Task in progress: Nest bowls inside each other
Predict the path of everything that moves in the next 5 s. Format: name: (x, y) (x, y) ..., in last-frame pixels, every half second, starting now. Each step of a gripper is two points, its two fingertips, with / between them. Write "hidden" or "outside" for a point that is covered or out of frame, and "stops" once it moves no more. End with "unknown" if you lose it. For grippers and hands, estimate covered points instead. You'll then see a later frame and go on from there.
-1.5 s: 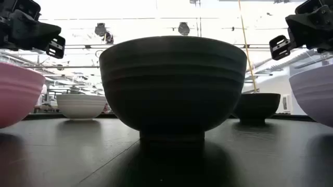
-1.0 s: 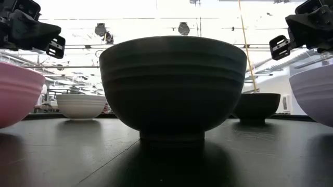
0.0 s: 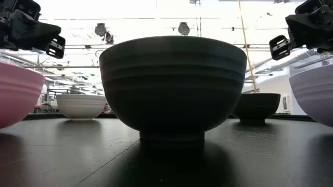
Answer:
left gripper: (61, 28)/(61, 31) (61, 28)/(61, 31) (61, 28)/(61, 31) (61, 28)/(61, 31) (61, 28)/(61, 31) (61, 28)/(61, 31) (61, 27)/(61, 29) (63, 22)/(63, 24) outside outside outside

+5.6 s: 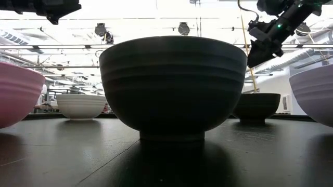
black ribbed bowl: (253, 107) (253, 107) (253, 107) (253, 107) (253, 107) (253, 107) (253, 106) (248, 102) (230, 74) (207, 32) (197, 5)
left gripper: (81, 5)/(81, 8) (80, 6)/(81, 11) (80, 7)/(82, 14) (80, 8)/(82, 15) stops
right gripper: (249, 68)/(247, 65) (257, 79)/(252, 77) (263, 89)/(256, 87) (265, 95)/(257, 93) (267, 100)/(259, 98) (263, 102)/(258, 100) (261, 103)/(259, 103) (255, 100)/(253, 100) (236, 74)/(234, 74) (211, 35)/(208, 35) (198, 8)/(196, 8)

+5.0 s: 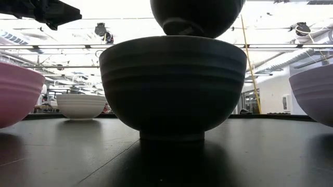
black ribbed bowl: (173, 87) (173, 87) (173, 87) (173, 87) (173, 87) (168, 87) (161, 87) (161, 87) (163, 85) (166, 77) (144, 74)
black ribbed bowl: (197, 5) (189, 3) (181, 6) (173, 7) (175, 27) (169, 51) (157, 79) (161, 63) (170, 34) (167, 56) (146, 52)
right gripper: (198, 8)/(196, 8) (191, 5)/(189, 5) (187, 9)/(185, 9) (182, 10)/(180, 10) (185, 25)/(183, 25) (182, 44)/(180, 44) (176, 66)/(174, 66) (177, 53)/(175, 53) (179, 32)/(177, 32) (173, 57)/(170, 57) (159, 53)/(154, 53)

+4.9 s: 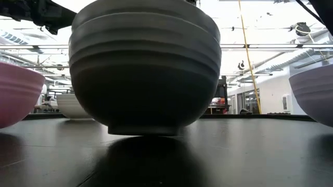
black ribbed bowl: (145, 73) (142, 79) (139, 84) stops
black ribbed bowl: (146, 51) (143, 56) (139, 61) stops
left gripper: (79, 15)/(81, 22) (78, 15)/(80, 22) (78, 15)/(80, 22) (77, 12)/(79, 19) (79, 9)/(79, 13) (82, 13)/(83, 16) (83, 13)/(84, 17) (84, 16)/(85, 20) (91, 15)/(92, 19) (99, 16)/(99, 21) (102, 25)/(103, 31)
right gripper: (159, 54)/(155, 54) (158, 48)/(152, 48) (157, 43)/(149, 43) (168, 26)/(163, 25) (208, 38)/(209, 31) (227, 50)/(229, 43) (237, 59)/(238, 53) (239, 64)/(239, 58) stops

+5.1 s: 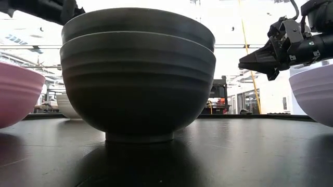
left gripper: (103, 26)/(104, 33) (105, 42)/(107, 49) (97, 61)/(102, 66) (86, 79)/(95, 82) (81, 89)/(92, 91) (77, 98)/(89, 98) (77, 102)/(87, 102) (78, 103)/(85, 103) (79, 103)/(84, 103) (81, 103)/(84, 103) (82, 103)/(84, 103)

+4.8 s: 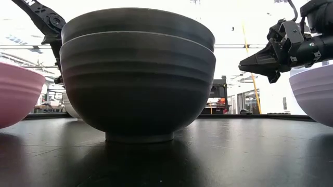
white ribbed bowl: (87, 105) (89, 105) (91, 104) hidden hidden (83, 59) (74, 38) (77, 20) (94, 8) (104, 1) (118, 0)
left gripper: (82, 103)/(84, 103) (83, 102)/(85, 102) (85, 98)/(88, 98) (86, 86)/(88, 86) (85, 72)/(87, 72) (80, 53)/(82, 53) (72, 30)/(74, 30) (76, 10)/(78, 10) (88, 3)/(91, 3) outside outside

